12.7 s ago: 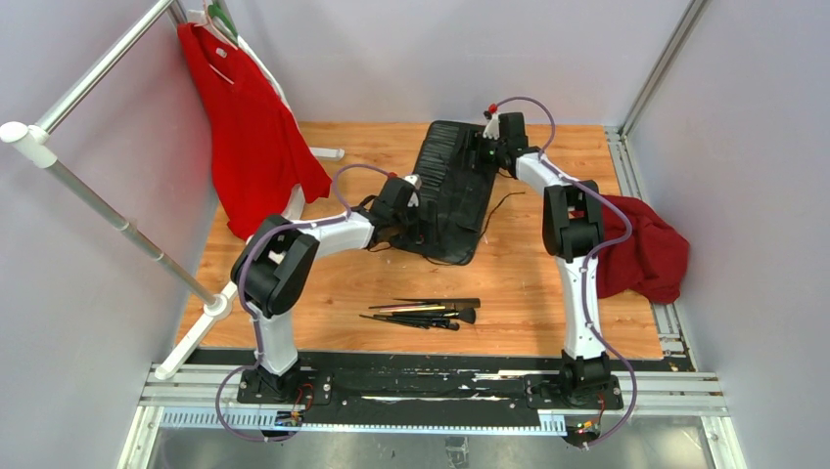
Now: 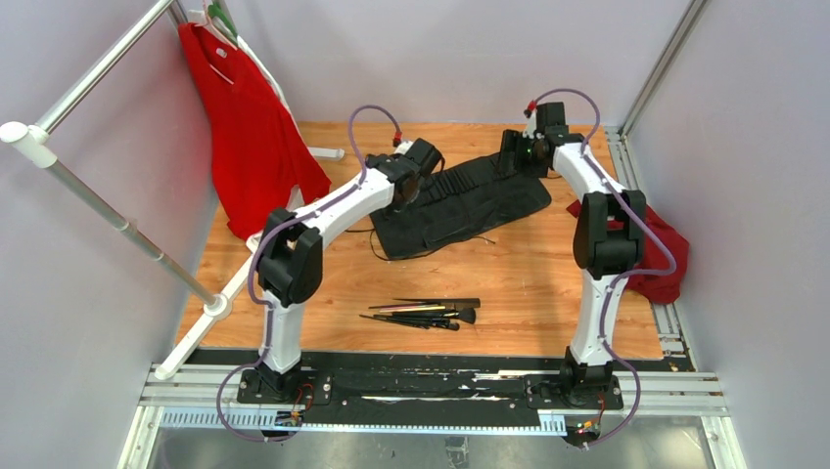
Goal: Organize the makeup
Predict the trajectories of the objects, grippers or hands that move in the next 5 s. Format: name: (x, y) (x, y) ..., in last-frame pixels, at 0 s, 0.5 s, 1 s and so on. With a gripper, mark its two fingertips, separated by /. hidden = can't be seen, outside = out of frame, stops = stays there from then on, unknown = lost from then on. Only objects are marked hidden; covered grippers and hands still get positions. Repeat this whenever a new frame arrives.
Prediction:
robot's left gripper: (360, 195)/(394, 205) (348, 205)/(387, 214) (343, 266)/(383, 277) (349, 300)/(386, 312) (350, 309)/(386, 321) (350, 313)/(385, 325) (352, 312)/(387, 324) (355, 309)/(390, 319) (357, 308)/(392, 318) (360, 305)/(395, 315) (364, 301)/(399, 312)
robot's right gripper: (496, 171)/(521, 175) (483, 175)/(512, 173) (477, 248)/(505, 240) (469, 277)/(495, 267) (465, 278)/(492, 268) (462, 279)/(489, 270) (460, 285)/(487, 275) (461, 287)/(488, 277) (460, 290)/(486, 279) (459, 294)/(486, 283) (458, 300)/(485, 288)

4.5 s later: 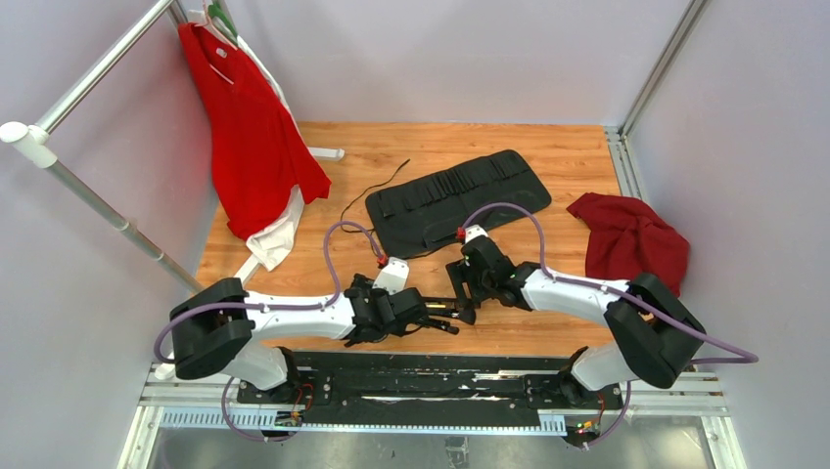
thin black makeup brush: (396, 319) (401, 314) (406, 310) (411, 306) (414, 304) (416, 303) (415, 303) (415, 303) (414, 303) (410, 304) (405, 305)
makeup brush with gold ferrule: (416, 306) (418, 303) (419, 299) (421, 296) (423, 294) stops
robot's left gripper: (360, 305)/(395, 315) (363, 301)/(399, 312) (369, 298)/(403, 309) (374, 294)/(408, 305) (376, 292)/(410, 304) (374, 291)/(408, 303) (350, 286)/(387, 298) (331, 264)/(372, 269) stops
robot's right gripper: (459, 294)/(486, 283) (458, 300)/(485, 288) (458, 303)/(485, 291) (461, 305)/(488, 293) (460, 309)/(486, 296) (462, 308)/(489, 295) (450, 280)/(478, 267) (432, 290)/(457, 273) (419, 302)/(443, 283) stops

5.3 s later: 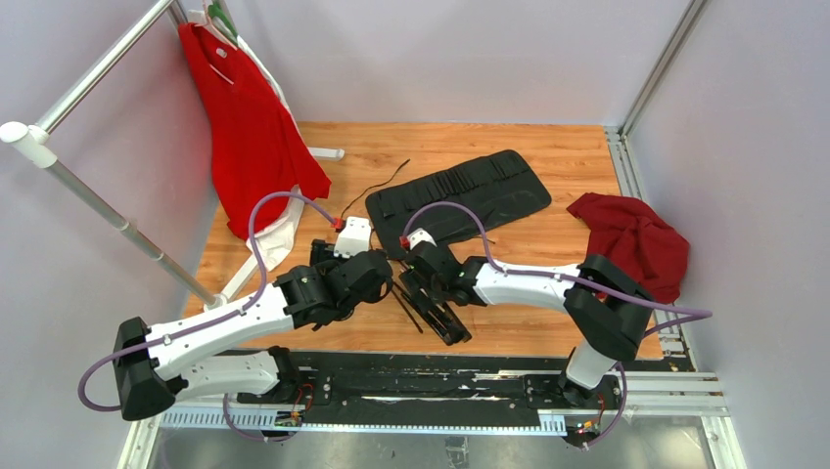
robot's left gripper: (330, 266)/(371, 271) (331, 267)/(371, 271) (332, 267)/(372, 271) (332, 267)/(372, 271) (332, 266)/(373, 271) (333, 268)/(373, 272) (335, 267)/(375, 272) (343, 223)/(384, 223) (356, 189)/(394, 188) (351, 195)/(386, 192) (344, 208)/(376, 203)
robot's right gripper: (424, 297)/(448, 279) (429, 296)/(454, 279) (430, 292)/(455, 275) (434, 291)/(459, 275) (436, 290)/(461, 274) (437, 296)/(462, 279) (437, 294)/(462, 278) (435, 255)/(463, 240) (439, 245)/(465, 229) (437, 228)/(461, 214) (447, 253)/(469, 239)

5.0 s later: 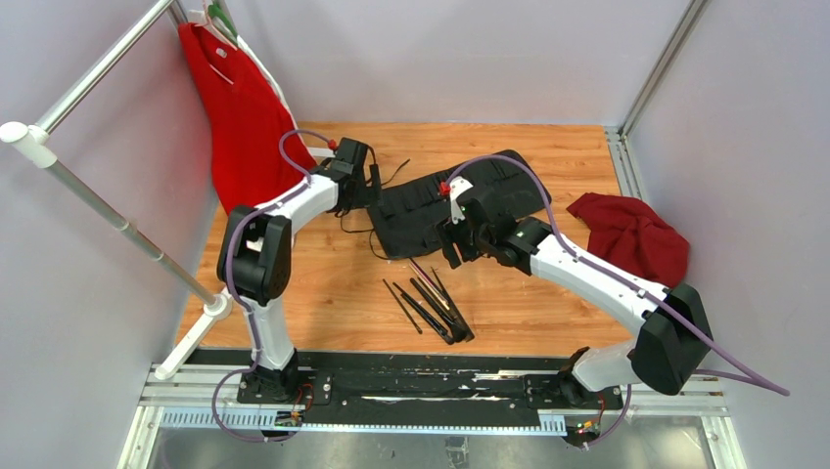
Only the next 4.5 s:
robot's left gripper: (344, 208)/(376, 202) (341, 211)/(373, 206) (333, 197)/(365, 191) (334, 197)/(366, 192) (356, 196)/(385, 184) (368, 203)/(390, 185) (369, 188)/(389, 168) (370, 189)/(390, 169) (373, 194)/(393, 175) (375, 198)/(394, 179)

